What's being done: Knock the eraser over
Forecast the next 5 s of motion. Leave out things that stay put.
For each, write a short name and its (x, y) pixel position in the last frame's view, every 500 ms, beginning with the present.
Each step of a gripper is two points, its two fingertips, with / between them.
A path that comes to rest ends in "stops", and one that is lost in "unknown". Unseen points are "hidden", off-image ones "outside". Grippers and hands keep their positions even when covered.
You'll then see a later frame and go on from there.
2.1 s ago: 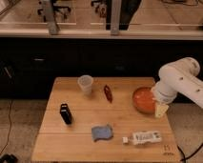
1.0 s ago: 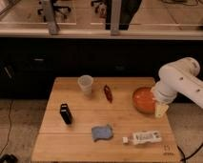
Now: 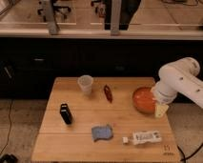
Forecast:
robot's right gripper: (157, 118)/(151, 95) (157, 118)/(151, 95) (157, 118)/(151, 95) (157, 118)/(151, 95) (148, 118)/(141, 95) (142, 119)/(135, 97) (136, 121)/(127, 98) (127, 122)/(118, 99) (119, 123)/(109, 100) (110, 123)/(100, 101) (105, 123)/(94, 102)

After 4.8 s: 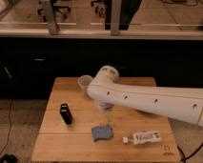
robot's right gripper: (108, 123)/(97, 101) (104, 123)/(93, 102) (100, 124)/(89, 104) (95, 123)/(86, 109) (88, 121)/(87, 119) (88, 122)/(87, 121) (88, 124)/(87, 122) (86, 123)/(85, 122) (85, 122)/(84, 121) (84, 121)/(83, 120) (82, 120)/(81, 119)

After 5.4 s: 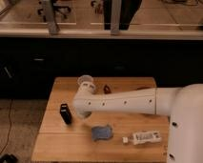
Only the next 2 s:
black eraser: (66, 114) (66, 114) (66, 114) (59, 116) (54, 117)
robot's right gripper: (81, 119)/(80, 118) (77, 119)/(76, 119) (75, 120)/(73, 119) (70, 119)/(69, 119) (68, 118)/(66, 117)

